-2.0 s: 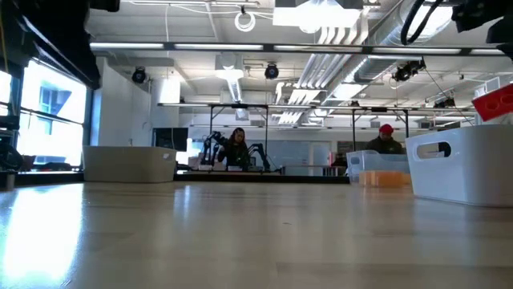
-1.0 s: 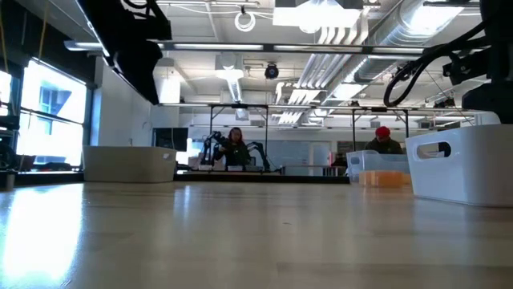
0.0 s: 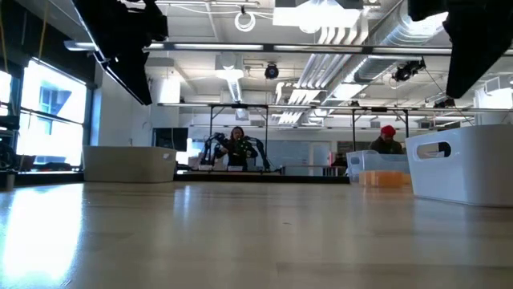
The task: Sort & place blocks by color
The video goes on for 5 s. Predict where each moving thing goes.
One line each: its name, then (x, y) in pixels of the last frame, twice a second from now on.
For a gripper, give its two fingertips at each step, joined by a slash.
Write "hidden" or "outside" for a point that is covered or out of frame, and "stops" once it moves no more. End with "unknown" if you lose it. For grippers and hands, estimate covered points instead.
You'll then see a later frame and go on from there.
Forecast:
red block: hidden hidden hidden hidden hidden (470, 176) (349, 106) (275, 75) (245, 71) (245, 74) (236, 67)
robot's left gripper: (146, 103)/(149, 104) (146, 103)/(150, 104) (145, 103)/(150, 104) (146, 103)/(150, 104) (146, 103)/(150, 104) (163, 97)/(168, 95) (190, 79)/(199, 64) (202, 67)/(214, 47) (214, 63)/(226, 42) (223, 66)/(235, 48) (222, 70)/(235, 54)
robot's right gripper: (451, 98)/(456, 99) (481, 73)/(437, 85) outside/(498, 127) outside outside outside (359, 127)/(354, 122) (281, 89)/(281, 84) (251, 83)/(252, 76) (249, 85)/(252, 79) (238, 76)/(241, 71)

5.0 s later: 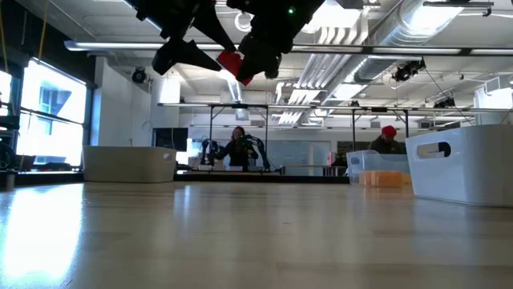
red block: (236, 67) (228, 62) (232, 58) (236, 59) (236, 64) (238, 69) (238, 71) (237, 70) (233, 75) (210, 95) (186, 114)
robot's left gripper: (222, 70)/(235, 54) (225, 67)/(236, 52) (225, 67)/(235, 53) (221, 76)/(232, 63) (224, 74)/(234, 61) (225, 72)/(235, 59) (226, 78)/(237, 65) (232, 77)/(241, 67) (234, 75)/(239, 71) (215, 92)/(219, 91) (185, 114)/(189, 115)
robot's right gripper: (238, 76)/(241, 71) (231, 71)/(235, 66) (233, 72)/(237, 67) (233, 66)/(238, 61) (236, 76)/(241, 71) (239, 81)/(244, 77) (235, 79)/(240, 75) (238, 80)/(243, 75) (236, 82)/(243, 75) (239, 91)/(248, 85) (251, 101)/(259, 99)

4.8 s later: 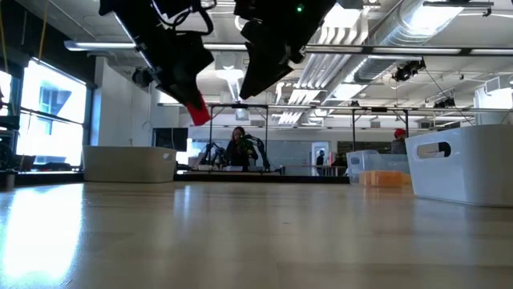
red block: (196, 108) (172, 123) (157, 129) (151, 136) (151, 136) hidden hidden hidden hidden hidden hidden
robot's left gripper: (196, 108)/(200, 108) (170, 121)/(174, 123) (154, 125)/(158, 127) (149, 132)/(153, 133) (147, 133)/(152, 135) (146, 133)/(153, 135) (152, 134)/(161, 134) (159, 116)/(167, 113) (157, 99)/(165, 95) stops
robot's right gripper: (242, 97)/(251, 94) (268, 108)/(276, 107) (325, 118)/(328, 120) (433, 97)/(413, 115) outside outside outside outside outside outside outside

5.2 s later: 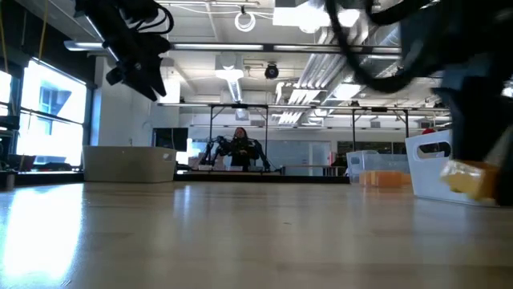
yellow block: (471, 180) (345, 131) hidden hidden hidden hidden (381, 147) (383, 157) (384, 164) stops
robot's left gripper: (156, 100)/(164, 96) (147, 104)/(153, 99) (148, 100)/(151, 94) (142, 96)/(146, 88) (129, 89)/(132, 78) (106, 77)/(109, 62) (80, 64)/(81, 45) (22, 68)/(21, 46) outside outside outside
robot's right gripper: (496, 200)/(469, 186) (352, 144)/(348, 136) (342, 108)/(342, 102) (361, 119)/(363, 113) (388, 134)/(389, 129) (372, 152)/(376, 151) (373, 153)/(382, 151) (369, 153)/(380, 150) (379, 151)/(390, 147) (374, 133)/(385, 129) (370, 123)/(382, 120)

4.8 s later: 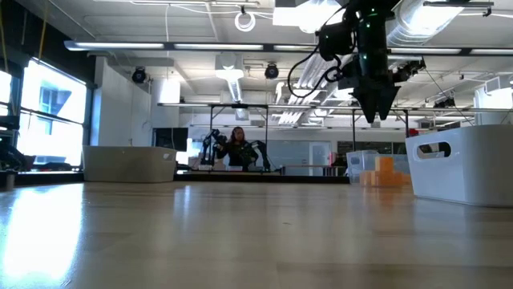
red-orange block: hidden hidden hidden hidden (77, 127) (209, 63) (273, 19) (285, 18) (289, 12) (293, 6) (311, 18)
robot's left gripper: outside outside outside outside (42, 164)/(33, 155) (200, 90)/(199, 76) (273, 44)/(275, 31) (286, 48)/(288, 40) (299, 29)/(302, 20) (298, 31)/(302, 21) (298, 34)/(302, 19)
robot's right gripper: (371, 123)/(383, 120) (368, 121)/(379, 119) (359, 113)/(369, 114) (331, 80)/(337, 94) (319, 45)/(319, 69) outside/(304, 22) outside/(292, 12) outside/(290, 15) (291, 1)/(287, 26) (287, 8)/(287, 18) (291, 14)/(291, 24)

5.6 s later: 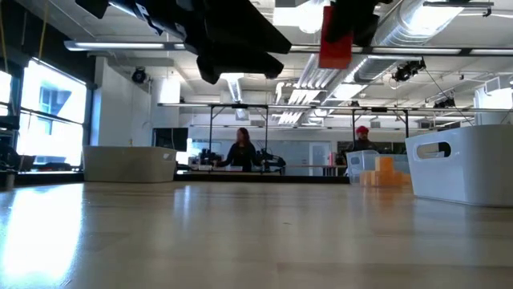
red-orange block: (337, 37) (404, 42) (472, 48) (511, 70) (511, 104) (511, 122) hidden hidden hidden hidden hidden
robot's left gripper: (284, 66)/(290, 48) (281, 71)/(287, 54) (281, 71)/(287, 54) (281, 71)/(287, 54) (281, 44)/(280, 8) outside outside outside outside (159, 5)/outside (123, 34)/(98, 6)
robot's right gripper: (329, 45)/(328, 52) (401, 64)/(397, 69) (502, 67)/(495, 70) outside outside outside outside/(511, 112) (502, 107)/(501, 98) (406, 87)/(408, 87) (327, 70)/(333, 78) (281, 63)/(289, 73)

